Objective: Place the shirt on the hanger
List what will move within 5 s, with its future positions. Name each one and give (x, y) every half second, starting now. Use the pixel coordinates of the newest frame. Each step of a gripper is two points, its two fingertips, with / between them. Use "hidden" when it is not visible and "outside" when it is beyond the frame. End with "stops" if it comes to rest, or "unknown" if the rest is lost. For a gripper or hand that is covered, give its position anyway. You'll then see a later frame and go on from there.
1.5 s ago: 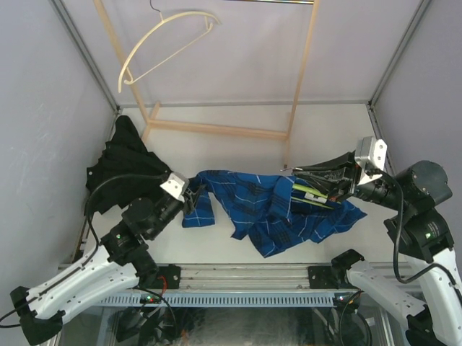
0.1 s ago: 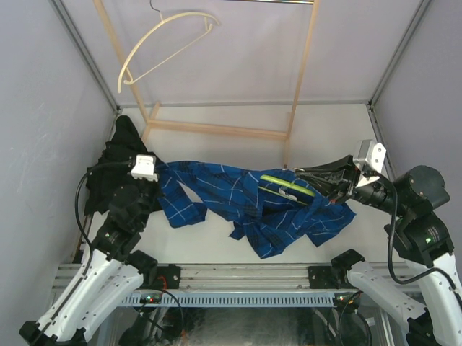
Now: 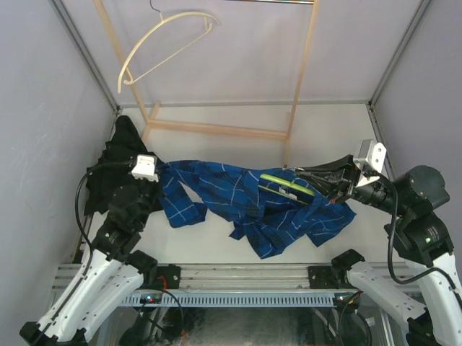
blue plaid shirt: (253, 204) (256, 211) (258, 218) (257, 219) (257, 220) (256, 220) (255, 220) (253, 219) (246, 214) (238, 207) (238, 188)
lime green hanger: (287, 187) (273, 192) (259, 197) (250, 203) (246, 205) (242, 206) (237, 206) (232, 206) (225, 194) (220, 176) (225, 147)
robot's left gripper: (159, 168)/(161, 168) (169, 164)/(184, 175) (204, 166)/(210, 183) (232, 187)/(232, 200) (236, 192)/(236, 199) (236, 198)/(236, 200) (234, 199)/(234, 199) (229, 198)/(229, 198) (221, 180)/(221, 180) (218, 160)/(218, 160) (206, 109)/(215, 137)
robot's right gripper: (295, 168)/(296, 167) (288, 159)/(289, 158) (258, 183)/(258, 182) (245, 191)/(245, 190) (241, 194)/(241, 193) (237, 195)/(238, 194) (239, 198)/(240, 190) (257, 209)/(261, 195) (270, 211)/(274, 195) (265, 193)/(267, 183) (272, 160)/(274, 156)

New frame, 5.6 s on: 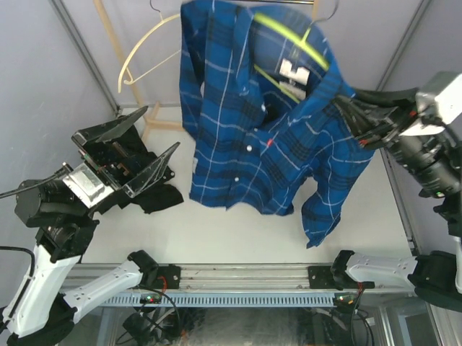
blue plaid shirt: (269, 118) (272, 148) (266, 144) (254, 120) (248, 110) (247, 107) (247, 104) (252, 107) (259, 112) (257, 109) (256, 108)
lime green hanger: (288, 53) (271, 86) (252, 77) (246, 52) (249, 44) (252, 38) (253, 32) (257, 33) (260, 37) stops
robot's left gripper: (151, 107)/(180, 140) (145, 113)/(176, 132) (159, 129)/(186, 136) (160, 135)/(185, 138) (157, 137)/(182, 137) (153, 143)/(178, 142) (152, 144)/(177, 142) (153, 146)/(178, 144) (149, 149)/(175, 145) (143, 159)/(169, 152) (125, 177)/(152, 167)
robot's right gripper: (334, 89)/(338, 85) (317, 102)/(320, 99) (289, 100)/(292, 98) (272, 52)/(275, 51) (271, 81)/(273, 80) (272, 58)/(275, 57) (276, 53)/(279, 53) (277, 54)/(280, 55) (296, 66)/(315, 65) (305, 128)/(327, 125) (302, 168)/(326, 173)

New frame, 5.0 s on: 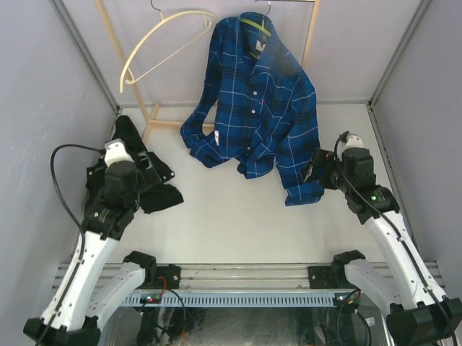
robot's left gripper: (124, 178)/(150, 167) (125, 179)/(152, 170) (129, 177)/(156, 169) (131, 177)/(158, 169) (133, 176)/(159, 169) (134, 176)/(160, 169) stops
robot's right gripper: (302, 170)/(327, 175) (306, 188)/(330, 196) (302, 186)/(316, 190) (278, 184)/(279, 184) (273, 184)/(295, 186) (290, 179)/(310, 184) (291, 177)/(309, 183) (315, 173)/(332, 185) (312, 164)/(322, 176) (299, 168)/(304, 174) (269, 172)/(269, 172)

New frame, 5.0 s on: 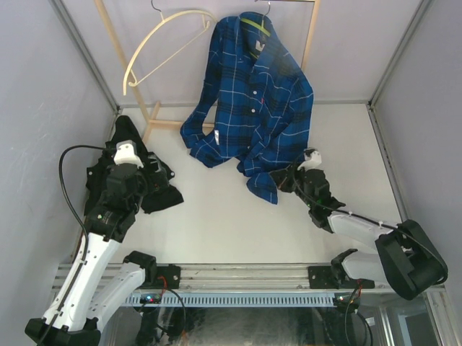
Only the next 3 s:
blue plaid shirt: (250, 105) (247, 100) (244, 97) (246, 96) stops
robot's left gripper: (137, 176)/(163, 169) (131, 176)/(158, 168) (132, 178)/(159, 170) (134, 178)/(160, 171) (133, 178)/(159, 170) (128, 179)/(154, 170) (124, 179)/(150, 170)
robot's right gripper: (270, 172)/(271, 173) (211, 134)/(212, 134) (206, 130)/(210, 129) (221, 152)/(237, 151) (231, 181)/(255, 176) (244, 177)/(265, 167) (300, 161)/(325, 153)

